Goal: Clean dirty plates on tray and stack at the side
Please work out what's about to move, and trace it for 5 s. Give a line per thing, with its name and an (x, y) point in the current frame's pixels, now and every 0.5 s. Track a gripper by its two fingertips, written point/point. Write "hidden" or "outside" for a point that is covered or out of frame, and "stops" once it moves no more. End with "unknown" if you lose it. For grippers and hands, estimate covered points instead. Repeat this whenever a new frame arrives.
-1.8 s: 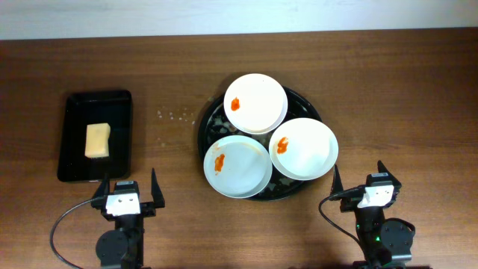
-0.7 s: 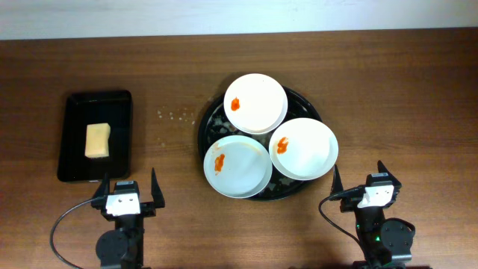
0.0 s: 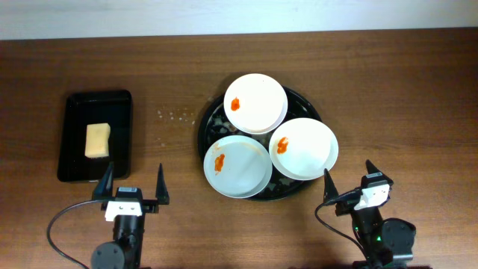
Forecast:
yellow sponge: (97, 140) (97, 140) hidden hidden (97, 140) (98, 141) (99, 141) (98, 140) (99, 140) (91, 127) (135, 105)
robot's left gripper: (114, 162)/(159, 165) (107, 143)/(155, 149) (120, 120)/(165, 130) (90, 125)/(130, 114) (75, 132)/(102, 123) (88, 143)/(107, 138) (100, 144)/(100, 144) (98, 141)/(98, 141) (101, 142)/(101, 142) (90, 125)/(90, 125) (122, 114)/(122, 114)
robot's right gripper: (326, 170)/(365, 162) (330, 152)/(370, 140) (306, 139)/(336, 128) (304, 140)/(333, 134) (304, 145)/(333, 141) (304, 146)/(333, 141) (304, 147)/(333, 142) (304, 147)/(333, 142) (304, 147)/(333, 142) (304, 147)/(333, 142) (305, 137)/(334, 134)

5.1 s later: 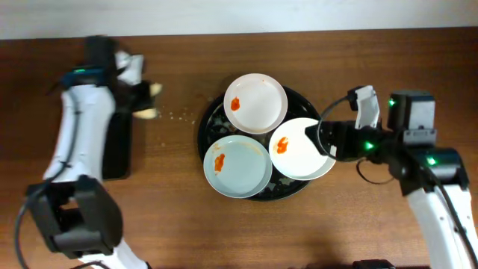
yellow sponge: (147, 101) (246, 77) (244, 90) (245, 99) (249, 104) (251, 107) (250, 113) (246, 116) (239, 108) stops
pale pink plate: (255, 104) (255, 104) (255, 104) (256, 104) (258, 106) (259, 110) (259, 112) stops
robot's left gripper: (147, 102)/(147, 102) (246, 82)/(246, 82) (243, 93)/(243, 93) (243, 101)/(243, 101) (250, 108)/(250, 108) (250, 106)/(250, 106) (254, 110)/(254, 110) (248, 120)/(248, 120) (232, 114)/(232, 114) (230, 103)/(230, 103) (237, 106)/(237, 106)
robot's right gripper: (308, 130)/(335, 129) (300, 104)/(319, 105) (283, 99)/(295, 98) (285, 107)/(291, 107) (286, 107)/(290, 107) (289, 111)/(289, 111) (289, 111)/(289, 111) (289, 110)/(289, 110) (286, 112)/(286, 112) (290, 112)/(290, 112) (291, 110)/(304, 109)

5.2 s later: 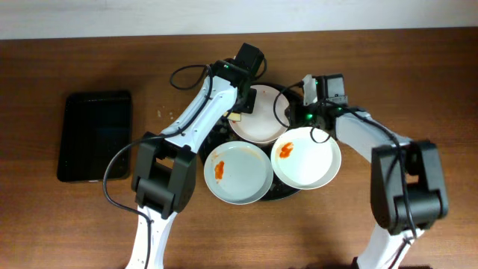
yellow sponge: (240, 107) (242, 106) (250, 109) (265, 117) (257, 117) (246, 111) (246, 107) (259, 111) (272, 116) (259, 116) (246, 114)
pale pink plate: (259, 114) (262, 116) (269, 115) (279, 112) (280, 113) (282, 112) (288, 108) (288, 108) (288, 109) (288, 109) (292, 107)
pale blue plate with sauce: (238, 173) (239, 176) (239, 179) (239, 179) (241, 180) (244, 181) (244, 181) (244, 181) (244, 181) (248, 182) (249, 182)
robot's left gripper: (237, 106)/(237, 106) (237, 106)/(237, 106) (255, 109)/(255, 109) (269, 121)/(269, 121) (254, 121)/(254, 121) (236, 107)/(236, 107) (252, 105)/(252, 105) (276, 107)/(276, 107) (271, 119)/(271, 119) (261, 118)/(261, 118) (244, 117)/(244, 117)
robot's right gripper: (286, 113)/(299, 112) (286, 114)/(286, 114) (307, 105)/(307, 105) (310, 106)/(310, 106) (309, 108)/(309, 108) (315, 108)/(315, 108) (319, 104)/(319, 104) (320, 104)/(320, 104) (320, 104)/(320, 104) (316, 105)/(317, 105) (323, 100)/(324, 100)

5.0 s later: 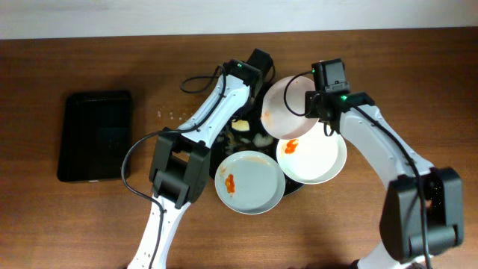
yellow sponge: (246, 115) (240, 107) (233, 104) (241, 102) (259, 101) (265, 108) (263, 110) (261, 106) (261, 107) (262, 113) (263, 118)
pale pink plate: (291, 108) (297, 97) (287, 95) (289, 97) (289, 100) (289, 93) stops
robot's left gripper: (244, 117)/(244, 117) (235, 105)/(235, 105) (234, 105)/(234, 105) (244, 102)/(244, 102) (263, 100)/(263, 100) (270, 114)/(270, 114) (259, 111)/(259, 111) (254, 100)/(254, 100) (267, 112)/(267, 112) (264, 107)/(264, 107) (257, 107)/(257, 107)
robot's right gripper: (323, 101)/(323, 101) (326, 87)/(326, 87) (314, 76)/(314, 76) (318, 83)/(319, 83) (316, 90)/(316, 90) (317, 89)/(317, 89) (312, 85)/(313, 85) (314, 88)/(314, 88) (314, 87)/(314, 87) (312, 88)/(312, 88) (309, 88)/(309, 88)

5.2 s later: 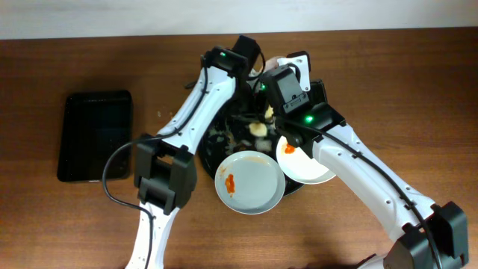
yellow sponge: (263, 120) (257, 111) (250, 105) (237, 106) (234, 106) (234, 107) (235, 107) (235, 107) (235, 108) (233, 107) (168, 102)
pale pink plate: (286, 91) (287, 90) (290, 91) (295, 93) (288, 88) (294, 92) (314, 92) (371, 93) (426, 107) (435, 120) (435, 120)
robot's left gripper: (264, 121)/(264, 121) (266, 121)/(266, 121) (252, 106)/(252, 106) (238, 108)/(238, 108) (235, 107)/(235, 107) (235, 107)/(235, 107) (235, 108)/(235, 108) (235, 108)/(235, 108) (236, 109)/(236, 109) (236, 109)/(236, 109) (173, 99)/(173, 99)
robot's right gripper: (308, 85)/(308, 85) (310, 82)/(310, 82) (311, 82)/(311, 82) (319, 84)/(319, 84) (308, 74)/(308, 74) (310, 73)/(310, 73) (335, 90)/(335, 90) (428, 100)/(429, 100) (462, 121)/(463, 122) (450, 105)/(462, 124) (372, 89)/(390, 100)

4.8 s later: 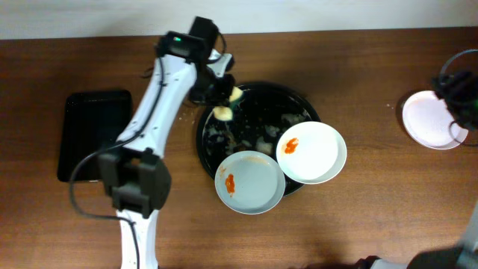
yellow sponge: (228, 104) (134, 110) (111, 136) (104, 141) (107, 145) (107, 147) (107, 148) (107, 147) (108, 147) (110, 148) (112, 149)
robot's left gripper: (227, 104)/(227, 104) (112, 108)/(112, 108) (100, 145)/(108, 141) (104, 142)/(105, 142) (105, 148)/(116, 143) (99, 137)/(99, 137) (104, 146)/(104, 146) (99, 142)/(99, 142) (100, 150)/(100, 150) (105, 155)/(105, 155) (100, 141)/(100, 141)
robot's right gripper: (427, 79)/(440, 96) (344, 97)/(365, 106) stops

